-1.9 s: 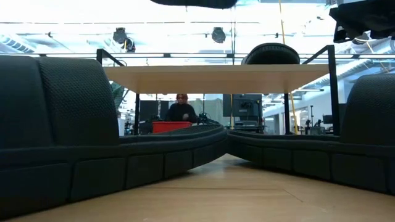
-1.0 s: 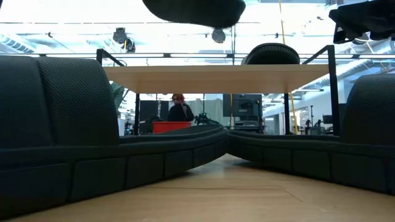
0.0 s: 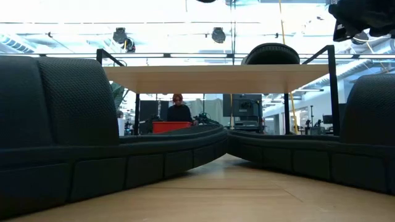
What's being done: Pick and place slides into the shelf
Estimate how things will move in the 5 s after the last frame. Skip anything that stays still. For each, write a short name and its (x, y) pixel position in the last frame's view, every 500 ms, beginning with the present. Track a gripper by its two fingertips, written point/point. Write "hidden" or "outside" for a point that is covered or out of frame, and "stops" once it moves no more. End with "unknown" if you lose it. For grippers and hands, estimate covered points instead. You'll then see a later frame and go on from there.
black slide sandal: (197, 0) (186, 1) (174, 13) (163, 27) (160, 34) (160, 41) (161, 44) (162, 45) (164, 45) stops
robot's left gripper: outside outside outside (139, 3)/(139, 3) (137, 21)/(136, 21) (137, 27)/(133, 31) (139, 26)/(130, 33) (138, 18)/(129, 25) (135, 21)/(127, 27) (128, 24)/(118, 29) outside

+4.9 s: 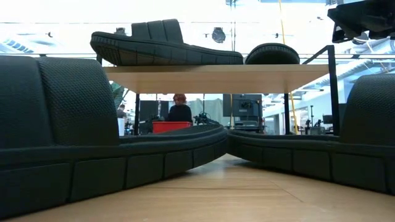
robot's left gripper: outside outside outside outside outside outside (121, 18)/(121, 18) (130, 22)/(126, 34) (131, 21)/(123, 42) (142, 23)/(134, 45) (148, 23)/(139, 46)

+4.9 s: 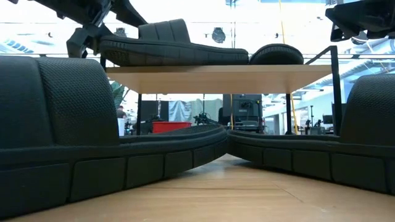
black slide sandal: (172, 46) (170, 46) (171, 46) (161, 41) (146, 33) (172, 20) (177, 17) (172, 22) (171, 29) (173, 36) (177, 43)
robot's left gripper: (149, 27)/(140, 49) (149, 14)/(141, 37) (154, 20)/(146, 43) (152, 25)/(148, 35) (127, 10)/(127, 10) outside outside outside (152, 1)/(152, 1) (159, 15)/(159, 15) (167, 25)/(167, 26)
robot's right gripper: (332, 13)/(326, 15) (332, 14)/(326, 16) (331, 16)/(326, 18) (331, 16)/(326, 18) (331, 16)/(326, 18) (331, 11)/(325, 13) (331, 4)/(325, 7) (331, 0)/(326, 3) stops

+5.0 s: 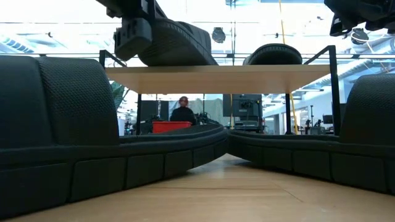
robot's left gripper: (167, 25)/(167, 26) (166, 22)/(168, 33) (167, 8)/(172, 26) (174, 20)/(175, 38) outside/(159, 15) outside outside (92, 7)/(91, 7) (94, 16)/(93, 16) (94, 16)/(93, 16) (94, 23)/(93, 23)
robot's right gripper: outside/(326, 3) outside/(326, 3) outside/(326, 2) outside/(326, 2) outside/(326, 2) outside/(317, 1) (321, 2)/(316, 5) outside (253, 1)/(253, 1) (219, 6)/(219, 9) (206, 18)/(204, 37)

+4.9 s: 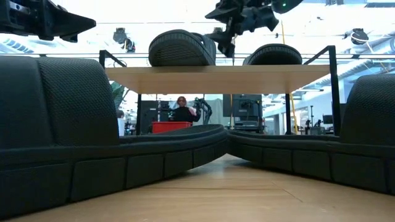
black slide sandal: (182, 49) (182, 49) (182, 49) (183, 49) (192, 47) (206, 45) (213, 49) (216, 53) (207, 57) (203, 59) (202, 59)
black slide sandal: (273, 55) (273, 55) (273, 55) (272, 56) (270, 56) (270, 56) (270, 56) (271, 56) (260, 60) (255, 62) (255, 62)
wooden shelf with black metal frame: (220, 93) (220, 93) (220, 93) (219, 93) (218, 94) (218, 94) (218, 94) (218, 94) (208, 95) (204, 97) (204, 97)
robot's left gripper: (94, 23)/(93, 22) (94, 25)/(93, 25) (94, 25)/(93, 25) (94, 27)/(93, 27) (94, 29)/(93, 28) (94, 29)/(92, 29) (94, 30)/(92, 29) (94, 30)/(92, 29) (94, 30)/(92, 29) (93, 33)/(91, 33) (93, 34)/(91, 34)
robot's right gripper: (207, 16)/(205, 34) (206, 25)/(202, 44) (203, 32)/(200, 51) (197, 39)/(195, 47) (206, 18)/(205, 19) (219, 21)/(219, 22) (227, 29)/(227, 29) (230, 39)/(230, 39) (219, 51)/(216, 58) (216, 44)/(213, 52) (210, 33)/(208, 35)

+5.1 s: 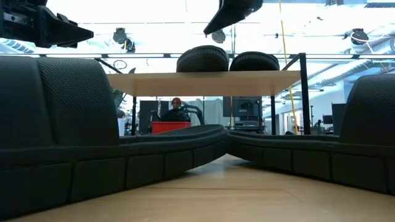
robot's left gripper: (93, 34)/(91, 34) (93, 35)/(91, 34) (93, 35)/(91, 34) (93, 34)/(91, 34) (93, 34)/(91, 34) (93, 34)/(91, 34) (101, 46)/(101, 46) (98, 62)/(98, 62) (102, 68)/(103, 68) (107, 70)/(107, 70) (108, 71)/(108, 70)
robot's right gripper: (208, 32)/(208, 32) (209, 30)/(207, 32) (213, 31)/(212, 31) (210, 45)/(210, 45) (213, 54)/(213, 54) (215, 49)/(215, 49) (252, 15)/(251, 16) (282, 38)/(281, 38) (288, 62)/(288, 62) (291, 72)/(291, 72) (289, 76)/(289, 76)

